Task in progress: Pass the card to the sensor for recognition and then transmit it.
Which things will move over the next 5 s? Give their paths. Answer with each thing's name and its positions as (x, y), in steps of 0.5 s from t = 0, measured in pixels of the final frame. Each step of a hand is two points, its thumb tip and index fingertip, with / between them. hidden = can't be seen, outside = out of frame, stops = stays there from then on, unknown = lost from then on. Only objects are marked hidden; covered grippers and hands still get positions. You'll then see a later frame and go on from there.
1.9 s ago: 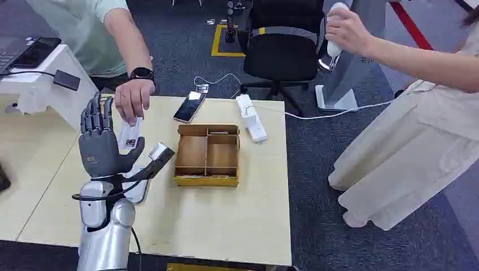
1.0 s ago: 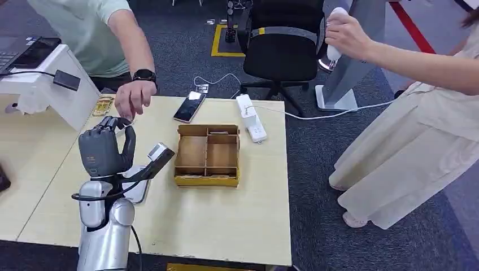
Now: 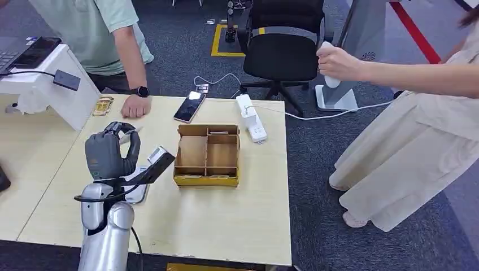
white card: (130, 135) (139, 155) (132, 163) (118, 160) (127, 167) (136, 173) (136, 175) (131, 179) (126, 185) hidden hidden
white handheld controller: (330, 65) (325, 68) (323, 72) (323, 77) (321, 81) (319, 85) (317, 95) (319, 111) (324, 124) (321, 114) (319, 113)
robot hand: (135, 134)/(132, 128) (144, 153)/(141, 147) (140, 161)/(137, 155) (129, 158)/(126, 153) (136, 165)/(133, 159) (143, 172)/(141, 165) (141, 174)/(140, 167) (137, 177)/(136, 170) (131, 184)/(130, 178) (125, 188)/(124, 182) (123, 188)/(122, 181)
human hand on the right: (323, 48)/(317, 53) (320, 51)/(314, 56) (319, 55)/(312, 60) (319, 60)/(312, 65) (317, 65)/(310, 70) (315, 69)/(309, 75) (312, 79)/(306, 84) (312, 94)/(307, 99) (316, 109)/(311, 115) (314, 98)/(309, 104) (312, 97)/(307, 103)

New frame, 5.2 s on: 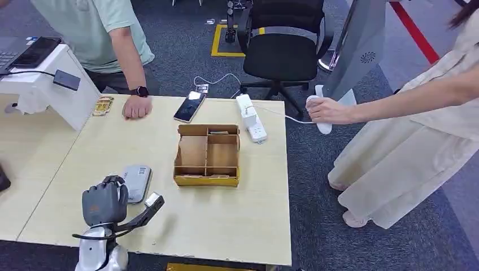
white card: hidden hidden hidden hidden (134, 192) (134, 190) (133, 185) (124, 166) (116, 146) (112, 136) (110, 131)
white handheld controller: (319, 115) (320, 116) (321, 116) (323, 117) (324, 117) (318, 97) (313, 77) (310, 55) (307, 32) (307, 27) (310, 35)
robot hand: (123, 186)/(122, 180) (123, 189)/(121, 183) (129, 190)/(127, 183) (134, 191)/(132, 184) (140, 192)/(138, 184) (141, 190)/(139, 183) (140, 186)/(137, 179) (131, 166)/(128, 160) (122, 147)/(118, 141) (118, 136)/(114, 130) (117, 130)/(112, 125)
human hand on the left: (123, 114)/(127, 118) (123, 114)/(127, 118) (123, 114)/(127, 118) (123, 114)/(127, 118) (123, 114)/(127, 118) (121, 115)/(126, 118) (119, 117)/(125, 119) (116, 124)/(123, 127) (113, 130)/(122, 134) (112, 131)/(120, 135) (111, 128)/(118, 133)
human hand on the right: (312, 100)/(307, 105) (313, 100)/(307, 106) (314, 101)/(309, 106) (316, 101)/(310, 107) (317, 101)/(312, 107) (312, 80)/(307, 87) (308, 59)/(302, 66) (305, 36)/(299, 43) (302, 14)/(295, 20) (303, 9)/(296, 14) (306, 16)/(299, 21)

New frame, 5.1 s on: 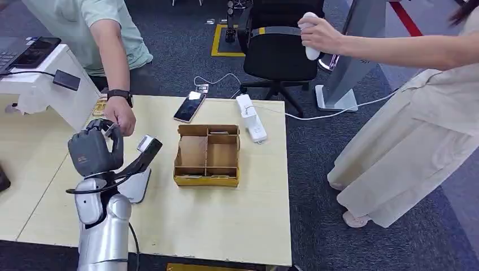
white card: (110, 130) (114, 130) (114, 109) (104, 100) (105, 101) (117, 104) stops
white handheld controller: (311, 36) (315, 31) (325, 41) (342, 52) (359, 58) (373, 59) (380, 58) (379, 56) (373, 53) (368, 51) (362, 52)
robot hand: (117, 129)/(112, 124) (125, 138)/(108, 117) (130, 143)/(95, 105) (133, 152)/(100, 114) (144, 165)/(119, 125) (158, 177)/(141, 134) (175, 187)/(165, 144) (187, 197)/(185, 154) (193, 204)/(195, 163) (195, 201)/(198, 161) (196, 198)/(200, 159)
human hand on the left: (111, 127)/(117, 133) (115, 129)/(120, 132) (115, 107)/(120, 111) (108, 95)/(113, 99) (99, 97)/(104, 102) (94, 103)/(100, 108) (91, 106)/(97, 111) stops
human hand on the right: (306, 17)/(299, 22) (311, 11)/(303, 16) (320, 20)/(312, 25) (338, 32)/(329, 37) (356, 37)/(348, 41) (372, 37)/(364, 41) (380, 38)/(372, 42) (380, 37)/(373, 42) (374, 34)/(367, 39) (369, 32)/(362, 37) (363, 33)/(356, 38)

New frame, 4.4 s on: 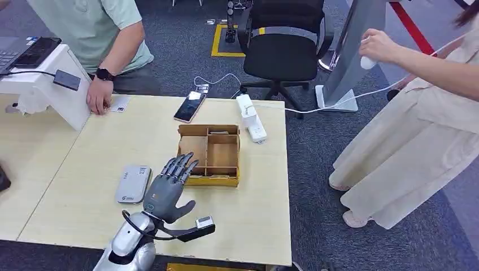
white handheld controller: (369, 51) (363, 52) (358, 53) (352, 54) (345, 58) stops
robot hand: (195, 201)/(198, 161) (195, 199)/(199, 159) (196, 197)/(201, 158) (197, 195)/(202, 157) (197, 197)/(202, 158) (195, 196)/(200, 157) (193, 191)/(198, 152) (195, 191)/(198, 151) (196, 194)/(199, 154) (195, 189)/(198, 158) (196, 181)/(198, 169)
human hand on the left: (90, 108)/(97, 114) (88, 106)/(95, 113) (87, 105)/(92, 112) (86, 103)/(91, 111) (86, 102)/(91, 111) (86, 102)/(92, 112) (87, 102)/(92, 112) (86, 97)/(92, 109) stops
human hand on the right: (370, 32)/(363, 37) (365, 33)/(357, 38) (359, 34)/(351, 39) (353, 36)/(345, 41) (346, 40)/(339, 45) (343, 38)/(335, 42) (343, 39)/(336, 43) stops

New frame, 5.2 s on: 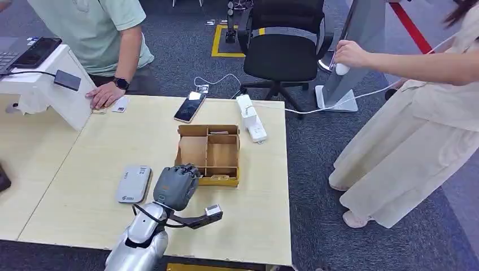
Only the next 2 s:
yellow card: (192, 177) (190, 173) (188, 164) (175, 144) (161, 130)
white handheld controller: (342, 58) (343, 38) (343, 20) (334, 6) (325, 1)
robot hand: (197, 180)/(199, 174) (194, 175)/(196, 169) (190, 166)/(192, 159) (179, 146)/(180, 140) (167, 133)/(168, 126)
human hand on the left: (86, 96)/(92, 107) (87, 94)/(93, 106) (91, 88)/(94, 99) (117, 83)/(116, 92) (150, 89)/(147, 96)
human hand on the right: (344, 43)/(338, 46) (347, 20)/(339, 24) (345, 4)/(338, 7) (341, 0)/(333, 1) outside

